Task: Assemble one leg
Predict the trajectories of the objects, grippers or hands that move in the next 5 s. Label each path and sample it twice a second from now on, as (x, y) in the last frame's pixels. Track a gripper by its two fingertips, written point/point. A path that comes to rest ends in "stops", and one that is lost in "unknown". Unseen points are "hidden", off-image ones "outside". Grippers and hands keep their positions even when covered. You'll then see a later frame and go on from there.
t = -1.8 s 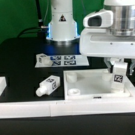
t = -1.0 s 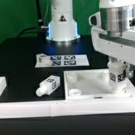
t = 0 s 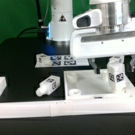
white table leg with tags: (117, 77) (118, 77) (119, 77) (119, 79) (119, 80) (120, 80) (120, 80) (121, 80) (121, 80) stops
gripper: (100, 73)/(127, 71) (107, 75)/(131, 70) (114, 73)/(125, 72) (114, 72)/(124, 75) (116, 73)/(122, 76) (111, 74)/outside (111, 75)/outside (115, 75)/(132, 75) (118, 74)/(128, 76) (122, 73)/(129, 77) (107, 74)/(133, 76)

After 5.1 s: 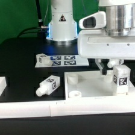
gripper: (107, 74)/(133, 76) (108, 75)/outside (116, 74)/(128, 75) (118, 73)/(125, 77) (121, 74)/(127, 78) (114, 74)/outside (107, 77)/(134, 76) (115, 77)/(127, 77) (114, 75)/(124, 78) (116, 75)/(121, 79) (108, 76)/(133, 81)

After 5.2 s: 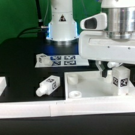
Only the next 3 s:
gripper: (107, 76)/(133, 80) (109, 79)/(134, 77) (112, 78)/(128, 78) (114, 78)/(126, 79) (118, 76)/(126, 80) (120, 76)/(123, 81) (122, 76)/(120, 81)

